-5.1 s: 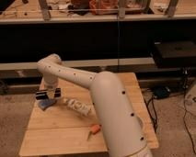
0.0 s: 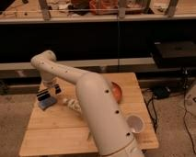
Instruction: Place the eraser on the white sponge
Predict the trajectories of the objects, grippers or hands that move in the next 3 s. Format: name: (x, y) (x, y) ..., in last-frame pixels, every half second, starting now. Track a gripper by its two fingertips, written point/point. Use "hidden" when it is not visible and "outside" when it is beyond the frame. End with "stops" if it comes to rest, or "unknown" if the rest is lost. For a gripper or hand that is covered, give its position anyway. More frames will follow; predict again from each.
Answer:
robot's right gripper: (53, 93)/(53, 94) (53, 93)/(53, 93) (53, 92)/(53, 93) (52, 92)/(53, 93) (52, 91)/(54, 95) (46, 90)/(53, 101) (46, 89)/(54, 102)

